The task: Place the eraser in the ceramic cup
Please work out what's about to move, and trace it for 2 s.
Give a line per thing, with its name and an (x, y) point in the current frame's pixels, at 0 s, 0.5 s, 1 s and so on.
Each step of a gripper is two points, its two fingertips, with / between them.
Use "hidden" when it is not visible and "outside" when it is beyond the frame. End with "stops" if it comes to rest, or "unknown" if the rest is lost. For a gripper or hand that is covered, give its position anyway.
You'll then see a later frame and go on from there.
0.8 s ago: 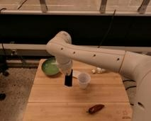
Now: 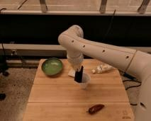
black eraser: (79, 74) (84, 75) (86, 75) (86, 76) (85, 76)
robot's right gripper: (79, 72)/(78, 72) (83, 72)/(82, 72) (89, 74)/(81, 72) (94, 74)/(78, 72) (92, 73)/(75, 71)

